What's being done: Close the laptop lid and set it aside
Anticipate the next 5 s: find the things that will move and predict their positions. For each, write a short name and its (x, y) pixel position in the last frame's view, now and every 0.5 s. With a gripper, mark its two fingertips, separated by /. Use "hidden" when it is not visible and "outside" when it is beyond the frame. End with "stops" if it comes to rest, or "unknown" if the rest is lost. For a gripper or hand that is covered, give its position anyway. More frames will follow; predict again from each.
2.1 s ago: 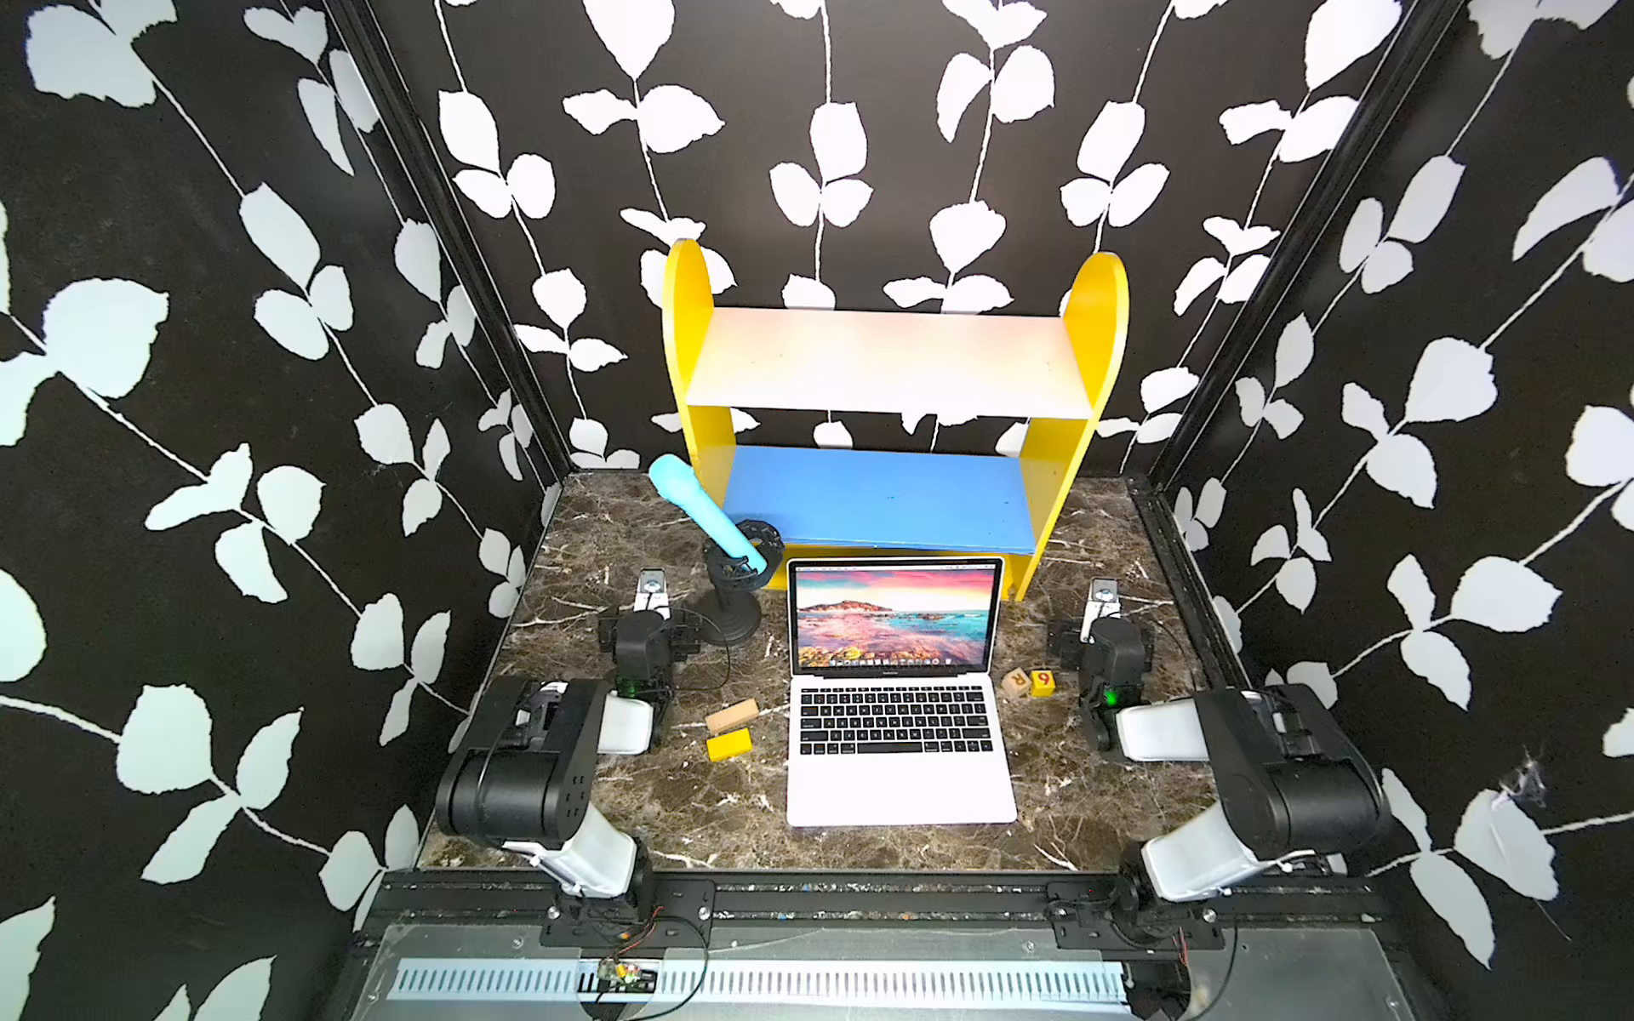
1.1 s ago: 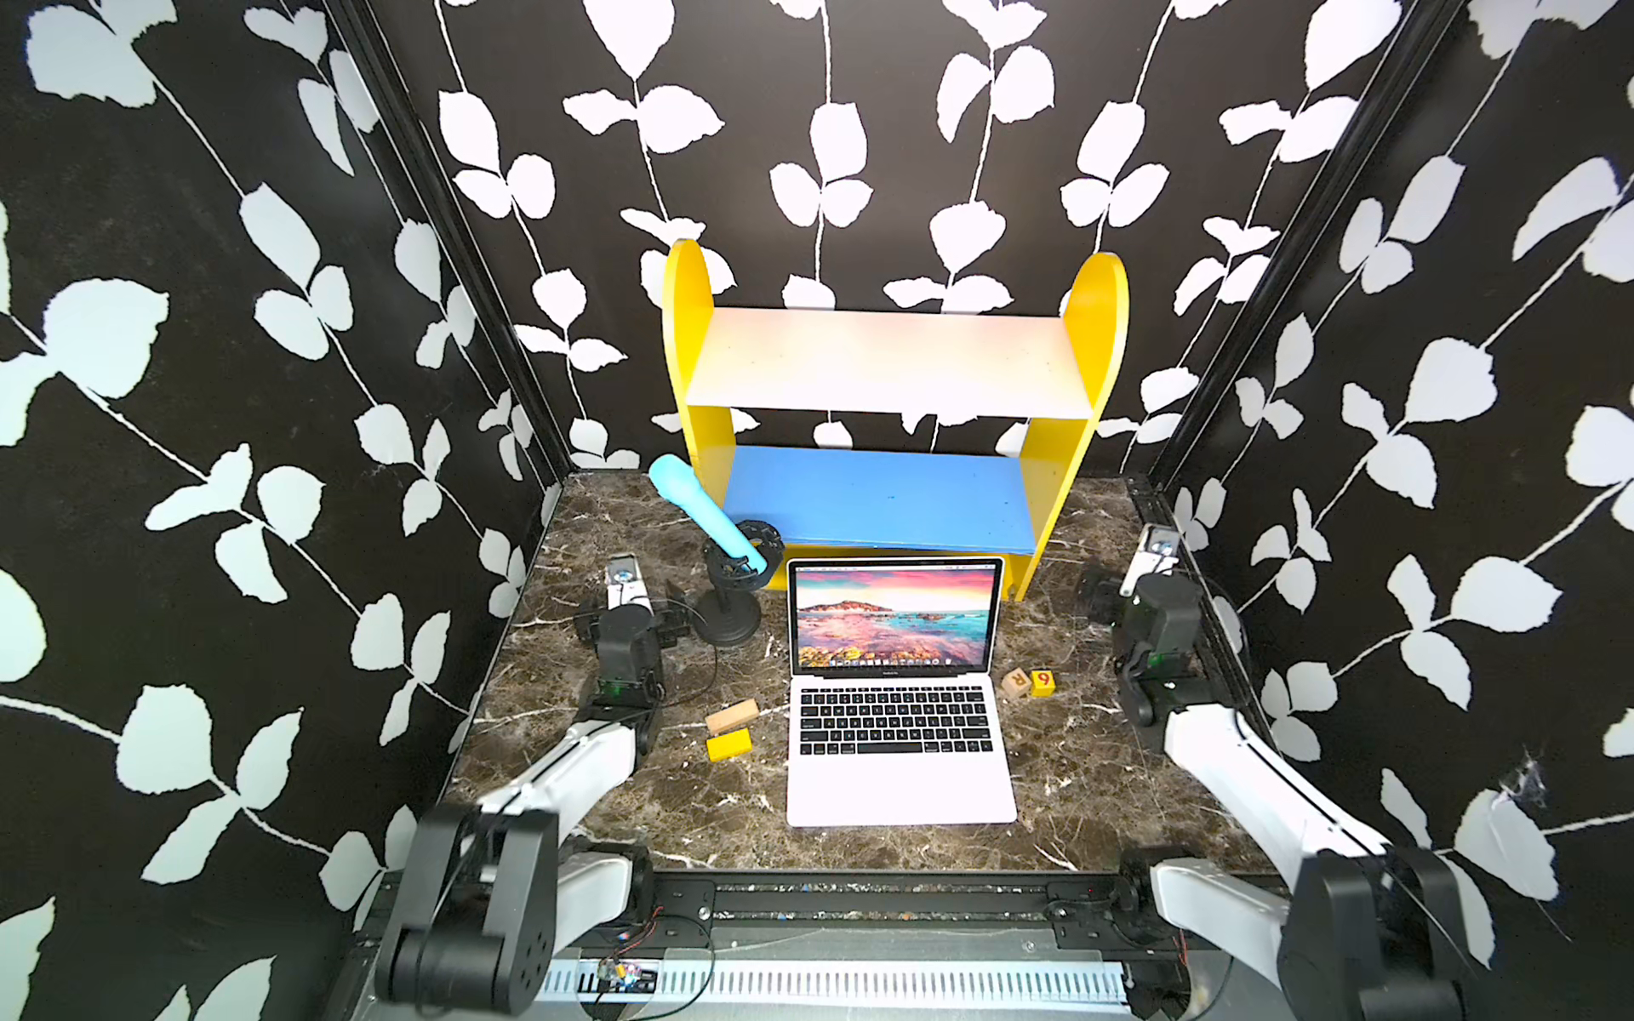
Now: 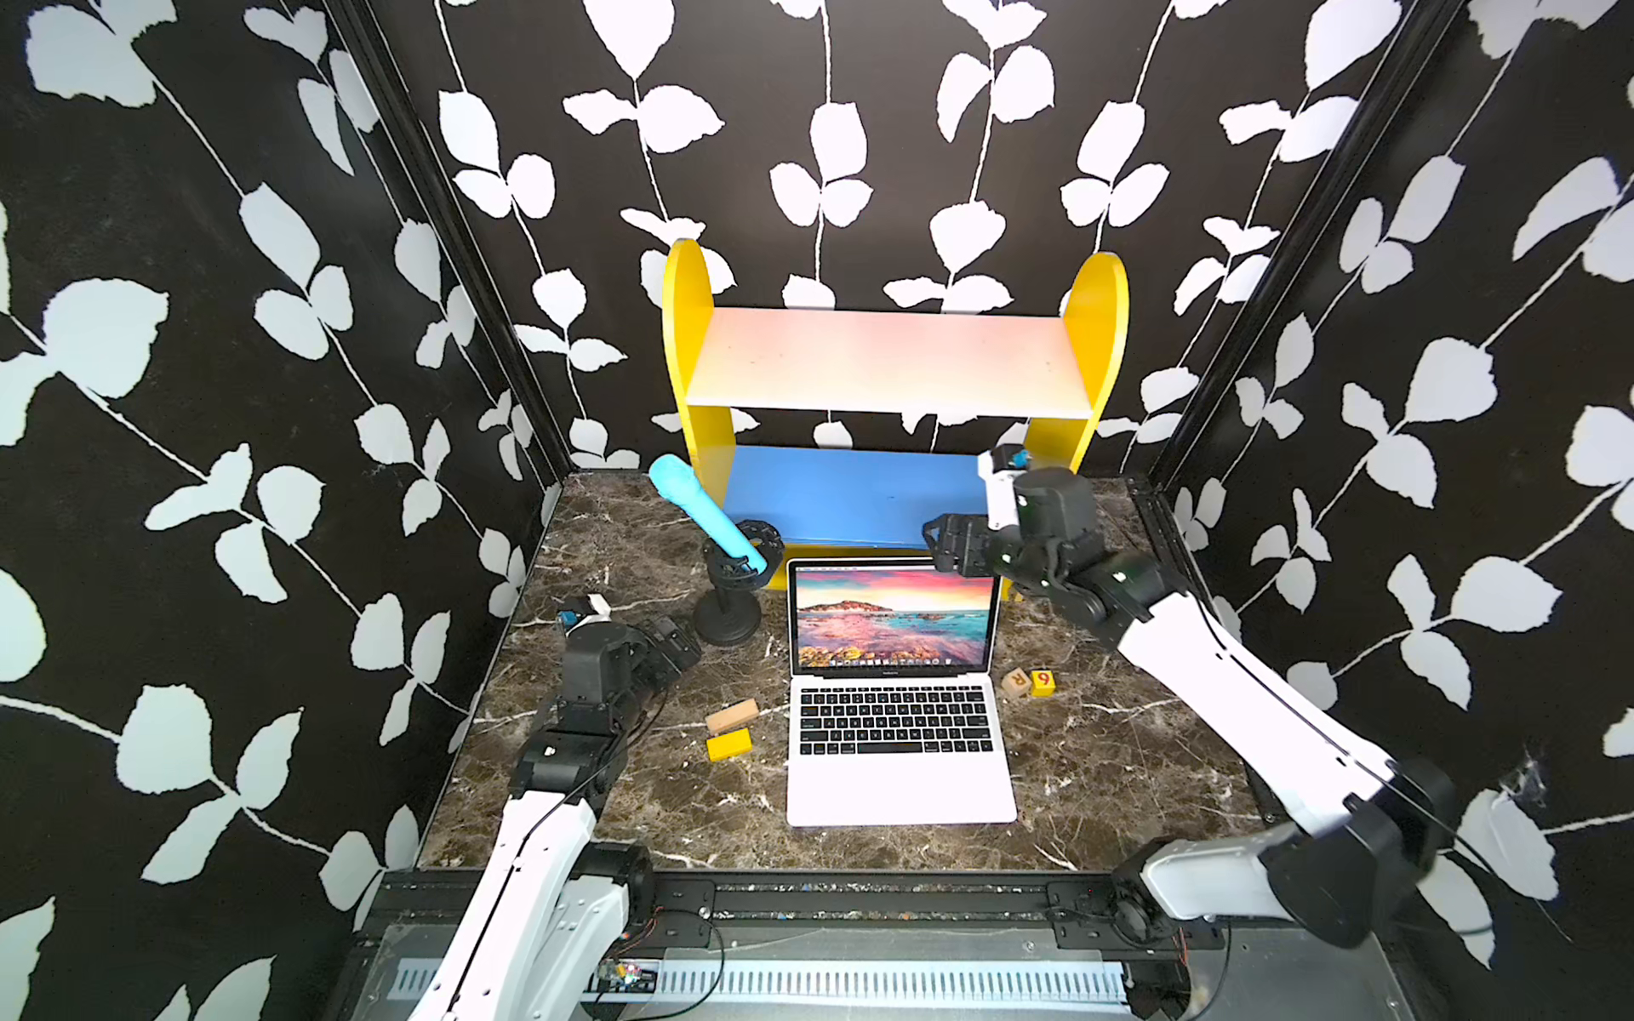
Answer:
silver laptop: (896, 694) (896, 694) (896, 694) (896, 694) (896, 694) (896, 701) (897, 710) (899, 722) (899, 730) (899, 740) (899, 750)
robot's left gripper: (635, 660)/(685, 622) (659, 663)/(711, 632) stops
robot's right gripper: (927, 528)/(982, 527) (863, 529)/(908, 522) (859, 538)/(885, 534) (873, 546)/(882, 545) (882, 547)/(886, 547) (882, 561)/(885, 560) (881, 577)/(884, 577) (880, 608)/(883, 607) (882, 624)/(885, 623) (886, 643)/(889, 641) (880, 669)/(884, 667)

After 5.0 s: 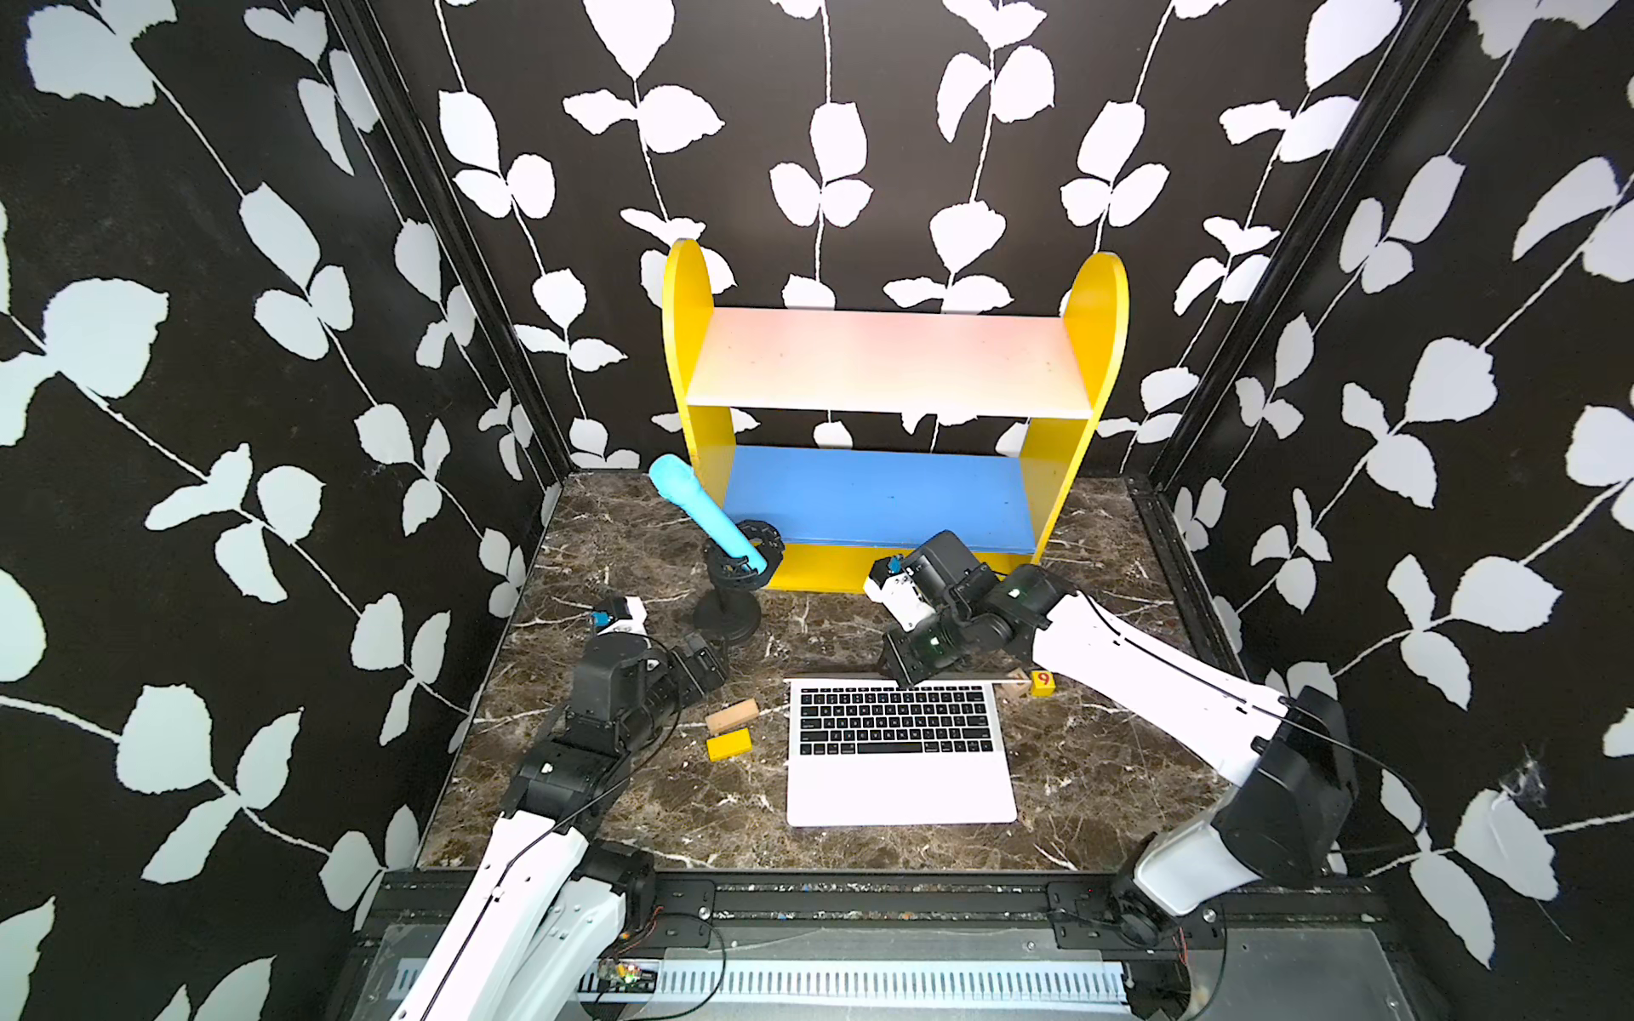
robot's left gripper: (672, 665)/(723, 637) (674, 665)/(725, 637) (678, 665)/(729, 637) (680, 665)/(732, 638) (682, 665)/(733, 639) (682, 665)/(734, 638) (683, 664)/(734, 638) (694, 668)/(746, 646) (737, 680)/(796, 673) (765, 709)/(825, 713) (767, 748)/(824, 752)
robot's right gripper: (880, 670)/(884, 669) (887, 702)/(891, 700) (889, 716)/(893, 714) (886, 725)/(889, 723) (886, 738)/(889, 736) (886, 744)/(890, 742) (888, 750)/(893, 748) (884, 751)/(901, 741) (904, 738)/(937, 725) (937, 744)/(977, 742) (962, 758)/(1004, 767)

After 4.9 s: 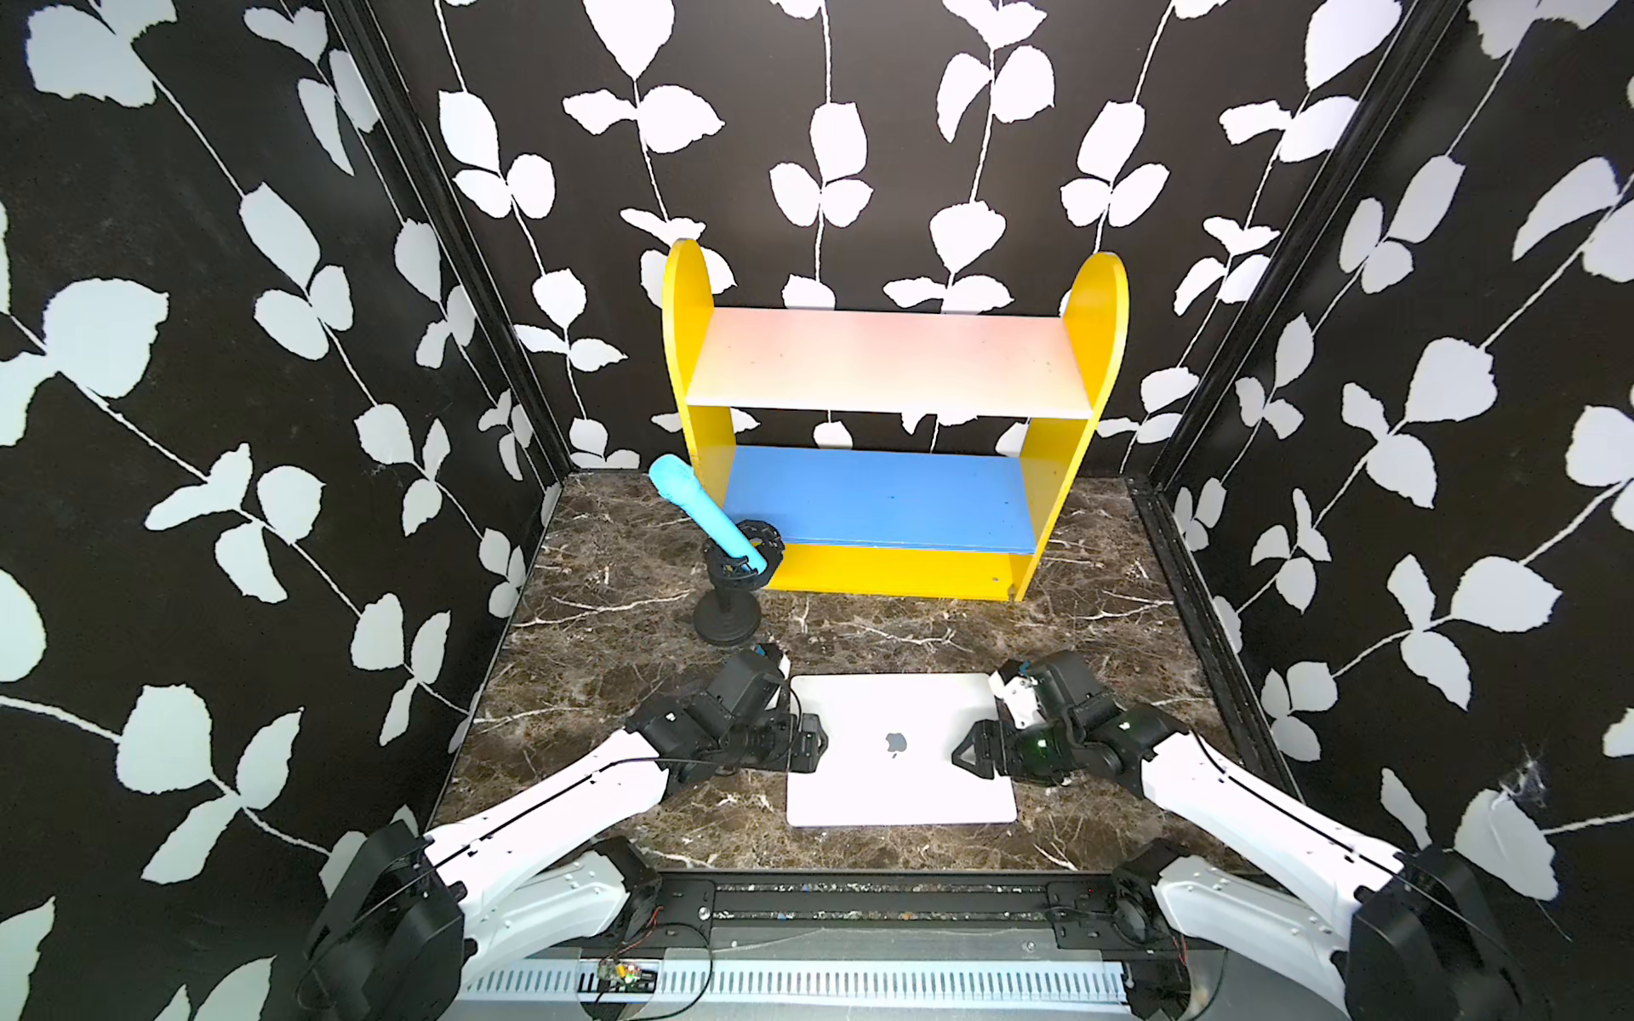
silver laptop: (899, 750) (899, 750) (899, 750) (898, 749) (893, 741) (890, 731) (889, 724) (891, 723) (893, 727) (894, 733) (901, 717)
robot's left gripper: (767, 740)/(824, 744) (766, 762)/(822, 766) (768, 779)/(821, 782) (787, 777)/(834, 780) (789, 771)/(833, 770) (788, 761)/(829, 757) (788, 755)/(821, 751) (793, 749)/(819, 744) (799, 758)/(823, 753) (802, 767)/(818, 762) (811, 746)/(821, 742)
robot's right gripper: (956, 758)/(997, 765) (978, 760)/(1022, 771) (974, 771)/(1018, 785) (969, 765)/(1009, 781) (968, 751)/(1002, 770) (969, 741)/(997, 762) (973, 736)/(994, 756) (982, 739)/(997, 756) stops

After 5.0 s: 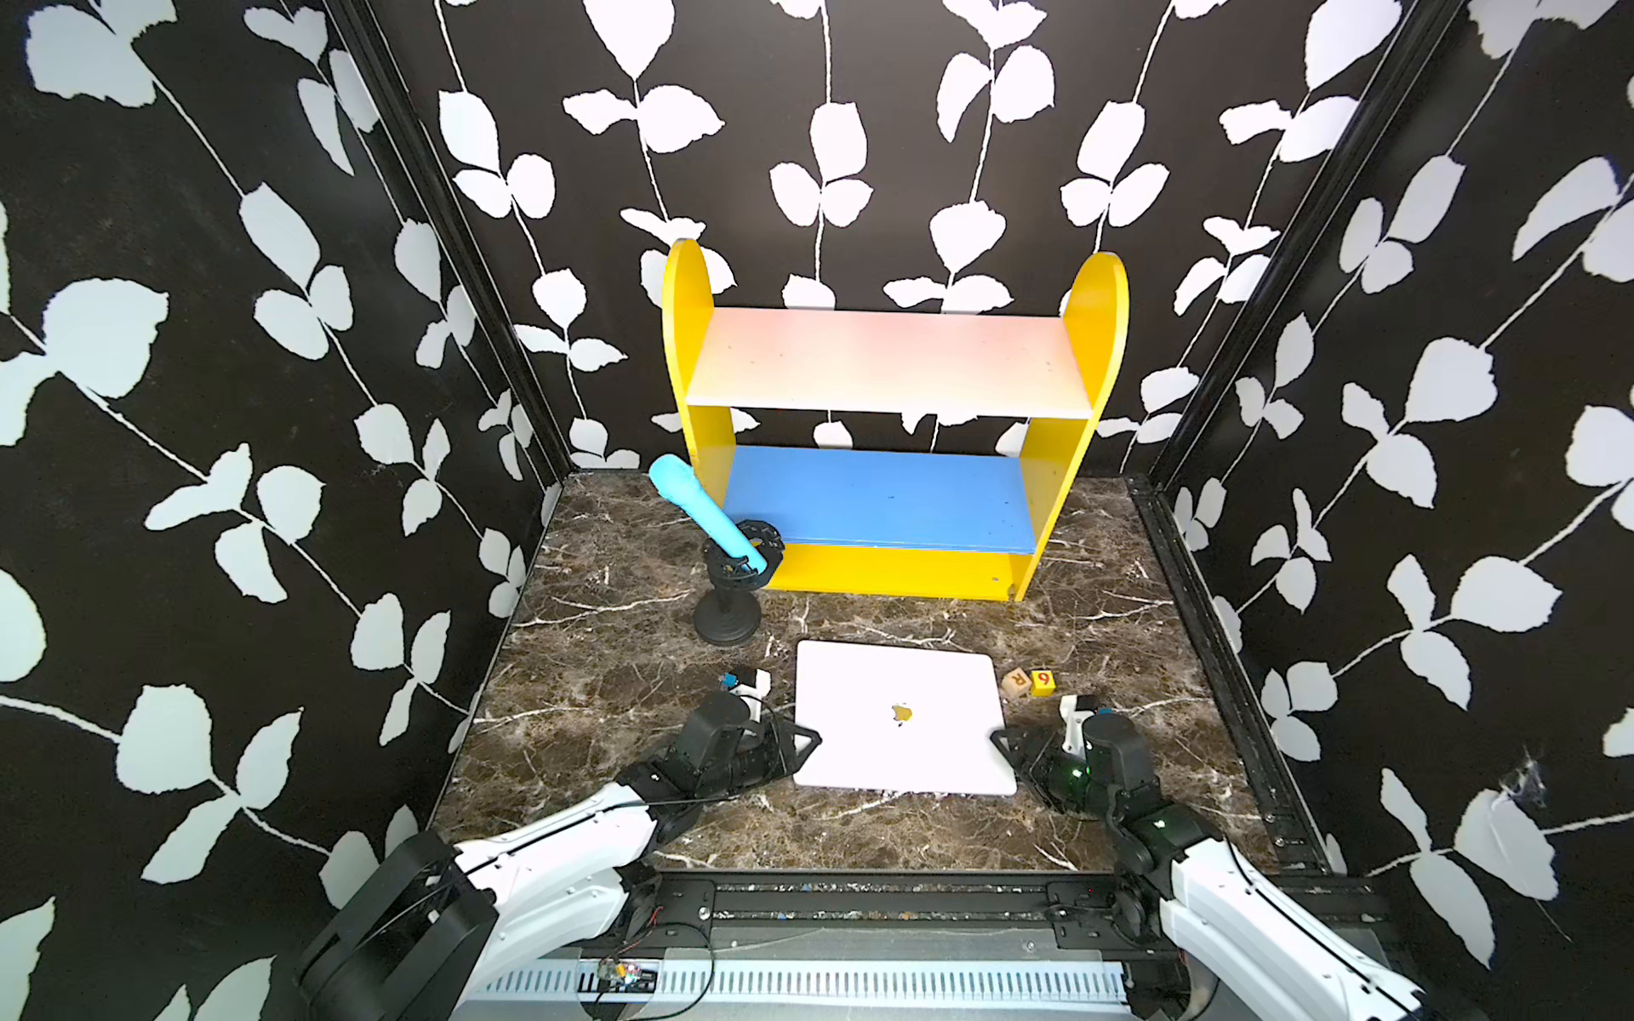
silver laptop: (901, 717) (904, 702) (897, 704) (894, 700) (891, 694) (884, 679) (877, 672) (883, 678) (891, 699) (888, 708) (889, 692)
robot's left gripper: (811, 746)/(821, 742) (823, 713)/(828, 711) (816, 721)/(819, 719) (811, 718)/(814, 716) (808, 717)/(811, 714) (800, 698)/(803, 695) (790, 697)/(792, 694) (794, 699)/(796, 696) stops
robot's right gripper: (991, 737)/(1006, 757) (982, 735)/(1000, 760) (972, 735)/(994, 765) (973, 721)/(990, 752) (979, 708)/(990, 739) (971, 695)/(985, 723) (969, 694)/(982, 718) (978, 693)/(990, 719) (1012, 673)/(1022, 699) (998, 696)/(1009, 727) (972, 727)/(983, 756)

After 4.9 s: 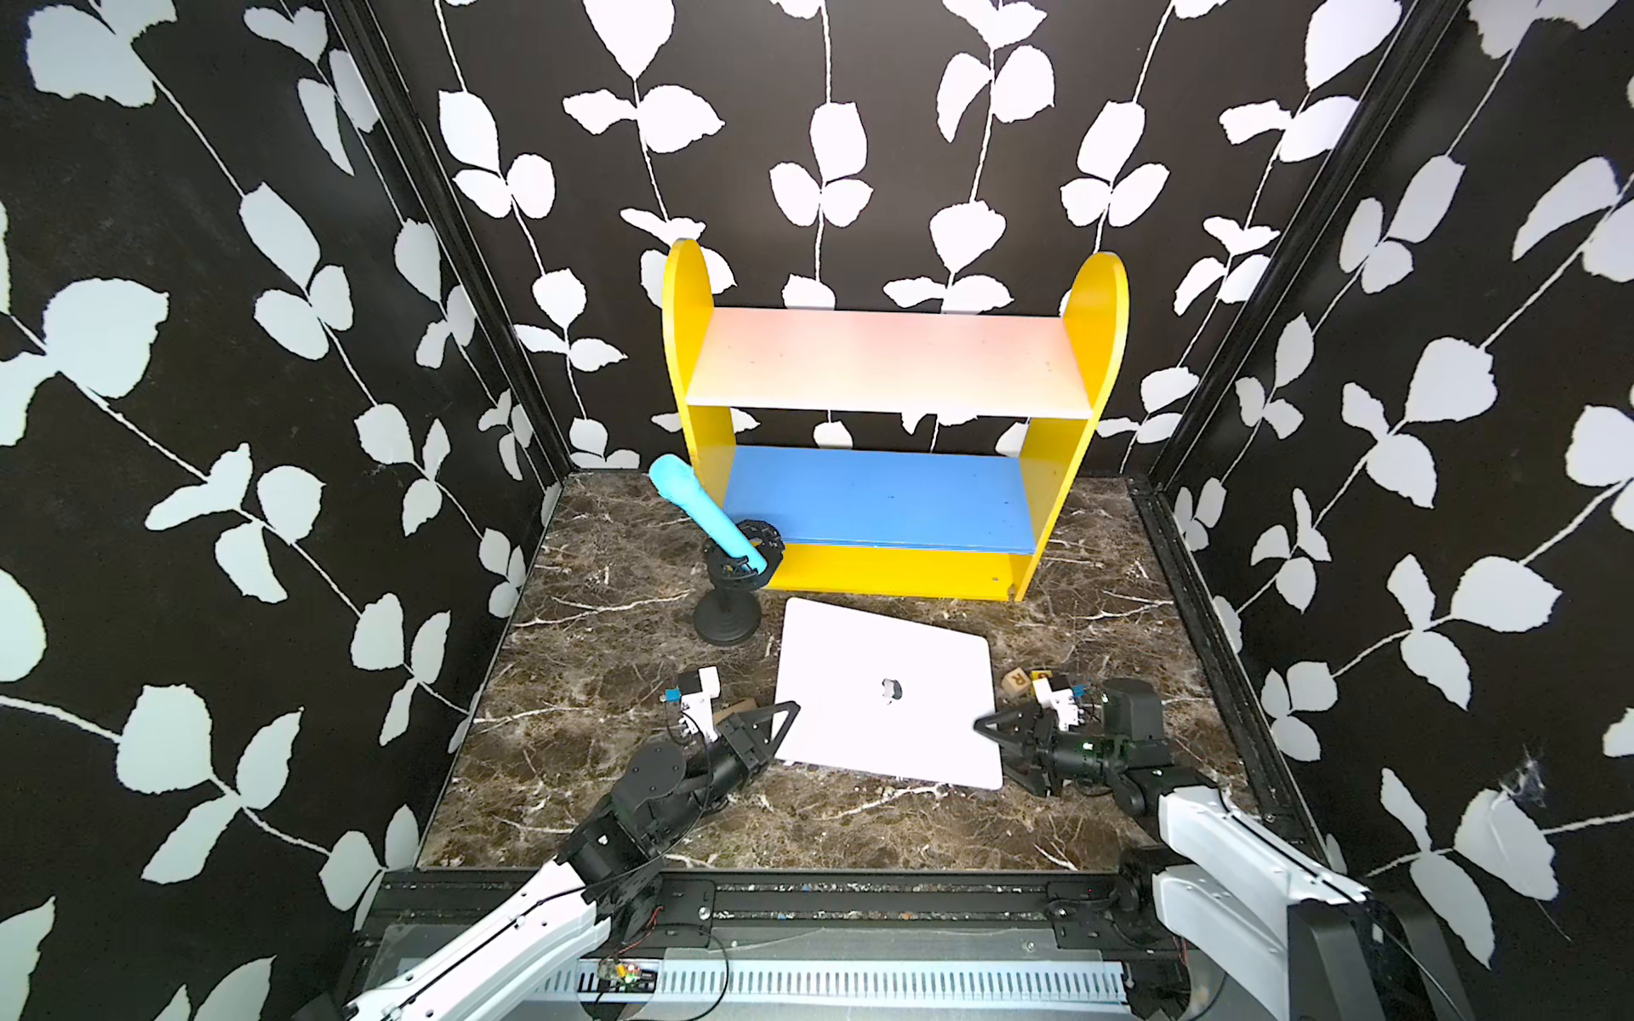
silver laptop: (888, 694) (890, 679) (893, 662) (896, 643) (904, 618) (909, 592) (913, 551) (904, 503) (895, 444) (896, 399) (901, 375)
robot's left gripper: (795, 709)/(797, 707) (793, 700)/(794, 697) (791, 694)/(792, 691) (791, 676)/(792, 673) (793, 646)/(795, 643) (795, 619)/(798, 615) (793, 577)/(797, 572) (783, 531)/(787, 526) (772, 473)/(776, 467) (774, 421)/(778, 415) (784, 391)/(788, 384)
robot's right gripper: (976, 727)/(988, 757) (973, 705)/(976, 725) (982, 685)/(981, 697) (988, 665)/(988, 671) (997, 640)/(996, 647) (1003, 618)/(1003, 625) (1008, 581)/(1008, 588) (1003, 532)/(1002, 539) (991, 470)/(991, 478) (985, 423)/(986, 432) (986, 396)/(987, 406)

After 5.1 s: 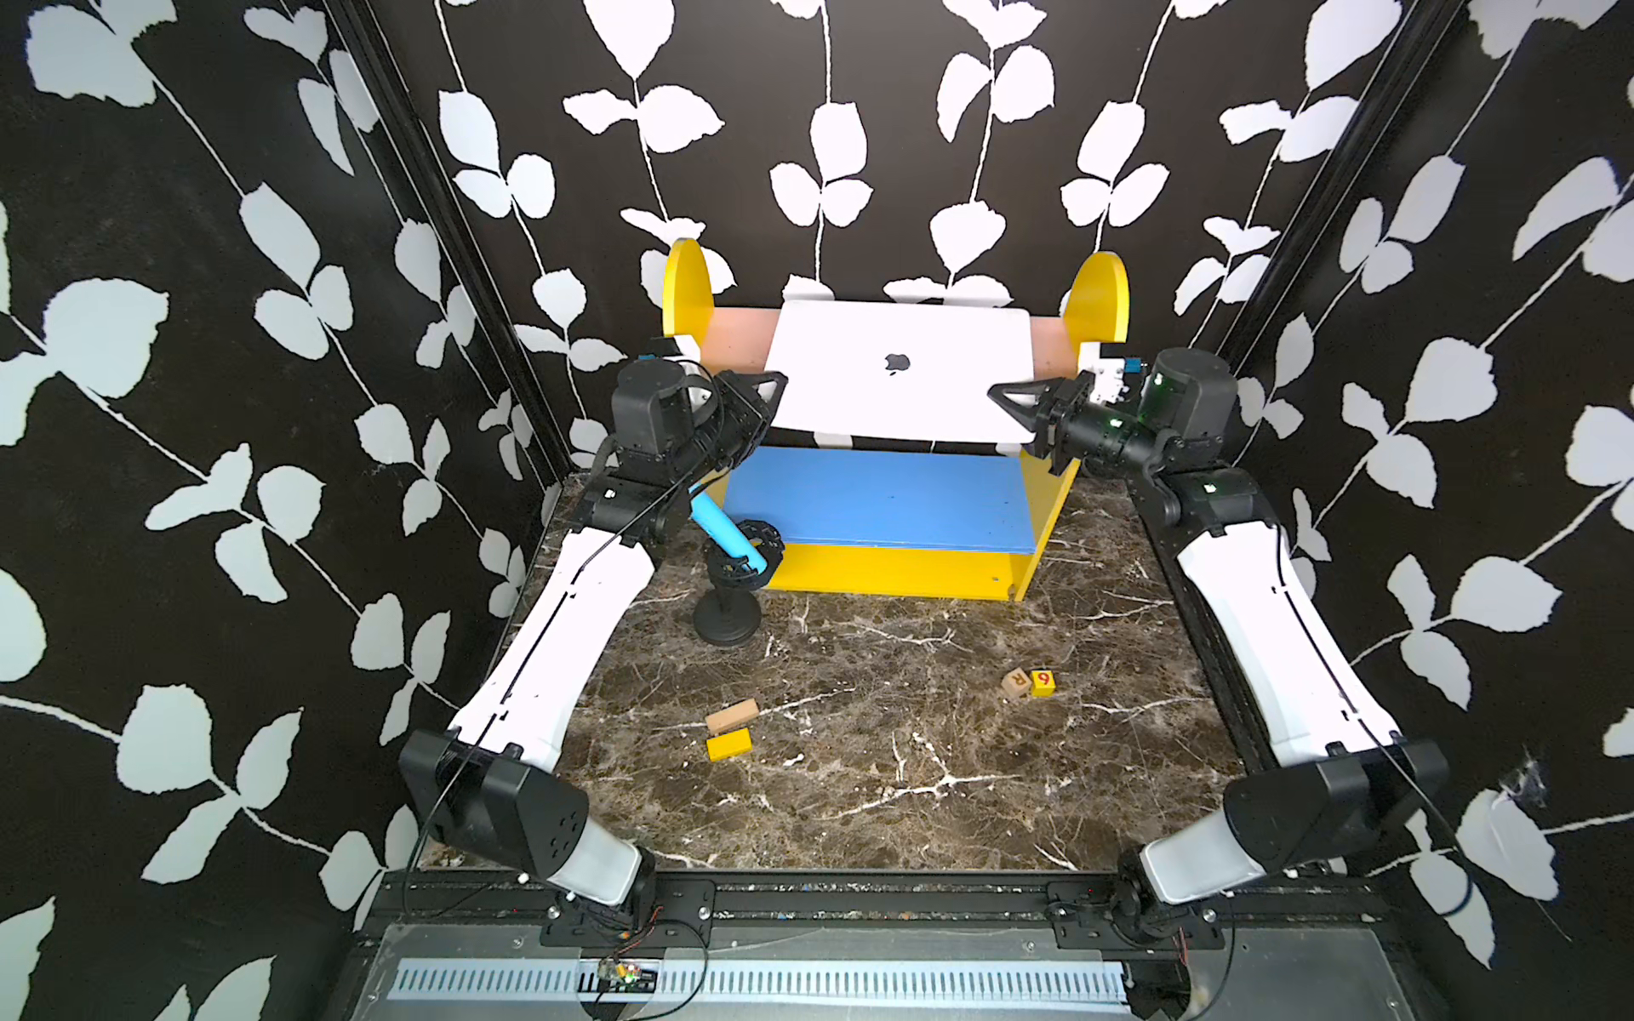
robot's left gripper: (784, 389)/(789, 382) (785, 390)/(790, 382) (780, 402)/(784, 394) (790, 414)/(804, 395) (808, 424)/(837, 390) (814, 415)/(844, 379) stops
robot's right gripper: (985, 394)/(986, 404) (984, 390)/(986, 400) (973, 406)/(974, 417) (962, 403)/(964, 421) (949, 401)/(953, 432) (966, 373)/(969, 414) (975, 399)/(980, 438) (951, 424)/(953, 449) (931, 410)/(932, 427) (942, 382)/(944, 400) (947, 373)/(950, 391)

